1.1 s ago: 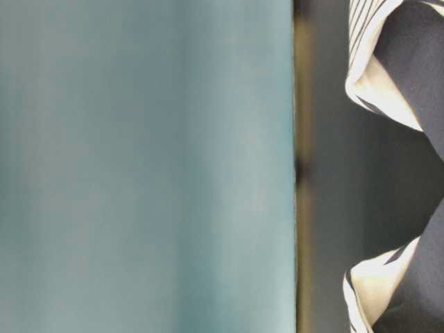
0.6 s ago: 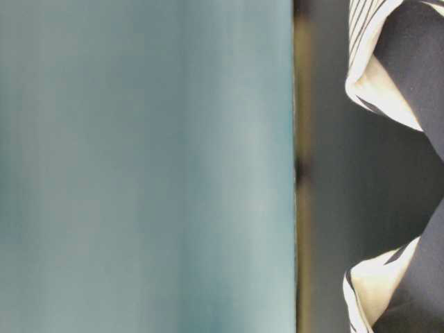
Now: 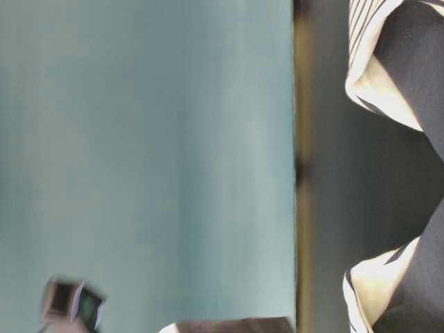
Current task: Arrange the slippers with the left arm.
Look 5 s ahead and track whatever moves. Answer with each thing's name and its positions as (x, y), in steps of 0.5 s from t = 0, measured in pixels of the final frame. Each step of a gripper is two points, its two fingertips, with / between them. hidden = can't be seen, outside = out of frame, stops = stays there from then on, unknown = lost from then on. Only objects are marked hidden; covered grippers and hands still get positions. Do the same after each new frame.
striped slipper with navy insole: (404, 289) (404, 289) (404, 289) (387, 277) (367, 262) (346, 246) (375, 244) (392, 242) stops
black two-finger gripper: outside outside (384, 327)/(371, 332) (363, 302)/(353, 305) (338, 270)/(330, 271) (312, 238)/(308, 237) (334, 238)/(330, 237) (365, 239)/(346, 237) (373, 175)/(336, 164) (365, 71)/(314, 48) (388, 26)/(352, 15)

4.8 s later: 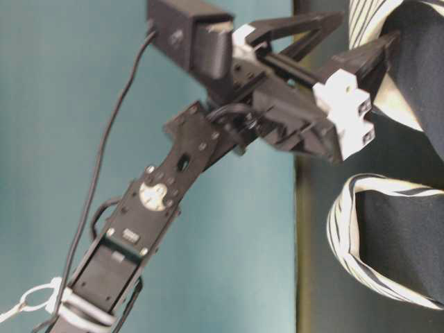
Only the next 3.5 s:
striped slipper with navy insole: (401, 61) (400, 60) (297, 66) (309, 115) (321, 113) (346, 99) (371, 86) (391, 75)
black two-finger gripper: (400, 35)/(343, 17) (373, 14)/(362, 12) (285, 48)/(281, 46) (293, 108)/(288, 106) (305, 109)/(300, 108) (316, 109)/(308, 109) (327, 109)/(316, 110) (336, 109)/(322, 111)

